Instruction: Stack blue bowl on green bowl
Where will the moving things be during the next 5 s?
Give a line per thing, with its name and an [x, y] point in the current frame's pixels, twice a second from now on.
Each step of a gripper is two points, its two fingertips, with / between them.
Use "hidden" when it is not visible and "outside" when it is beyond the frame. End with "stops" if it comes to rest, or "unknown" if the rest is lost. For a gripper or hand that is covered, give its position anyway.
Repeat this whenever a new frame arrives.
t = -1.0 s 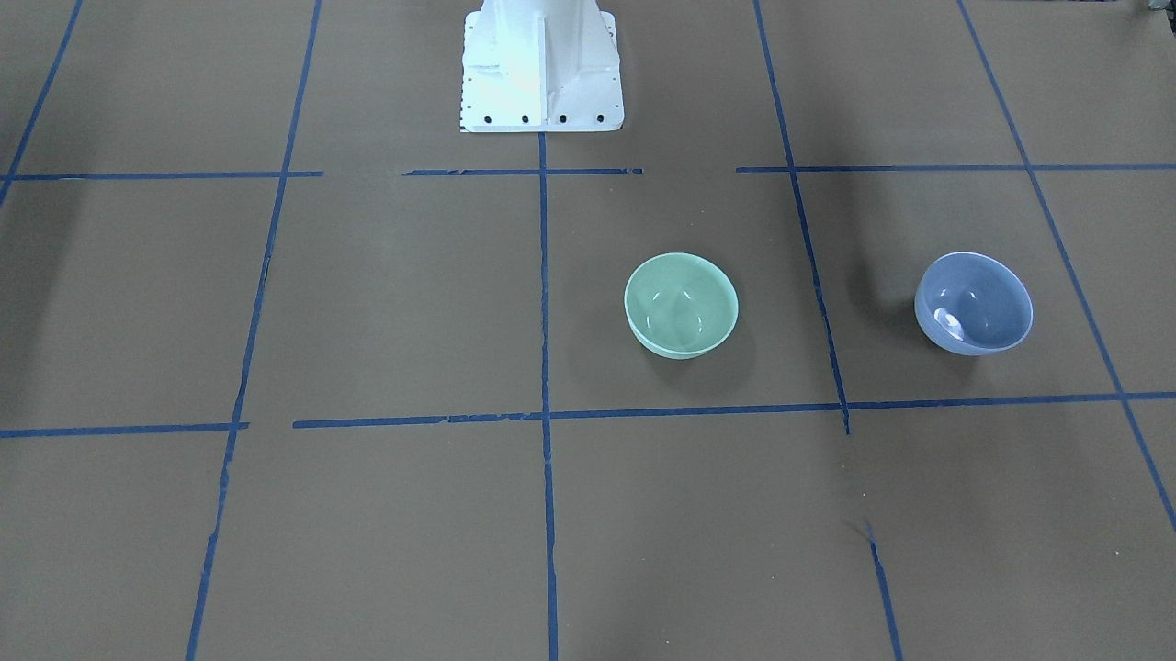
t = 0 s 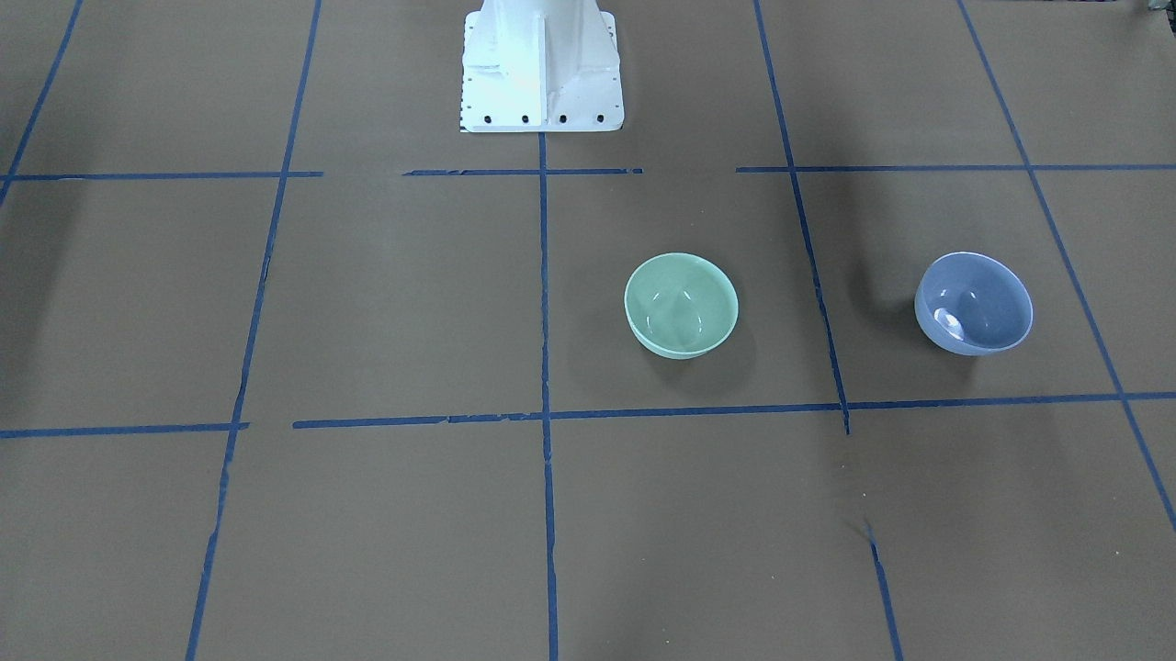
blue bowl: [974, 305] [974, 305] [974, 305] [971, 305] [967, 305] [919, 294] [837, 291] [748, 289] [691, 291] stops
robot's left gripper: outside [1122, 276]/[1061, 273] [1054, 297]/[999, 299] [1023, 305]/[1001, 306] [1012, 299]/[1009, 299] [976, 278]/[973, 278] [817, 274]/[815, 274] [740, 263]/[738, 264] [736, 271]/[733, 272] stops

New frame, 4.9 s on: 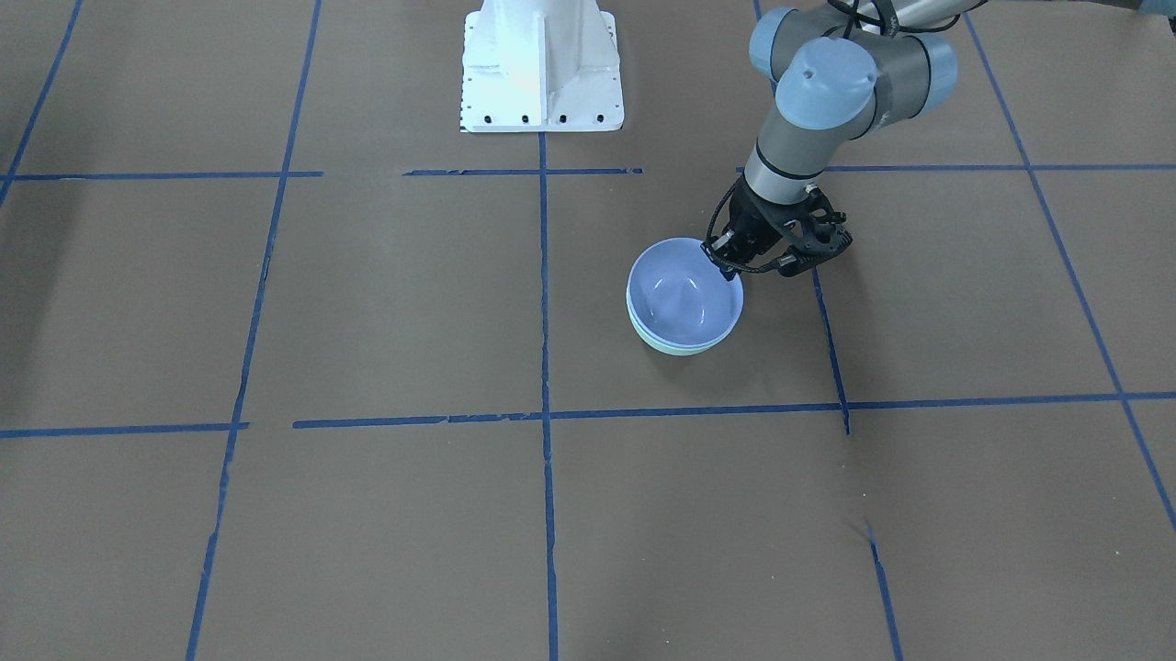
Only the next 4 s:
robot's left gripper: [730, 274]/[727, 275] [740, 265]/[710, 278] [805, 260]/[749, 278] [992, 266]/[924, 266] outside/[1159, 241] outside outside stops

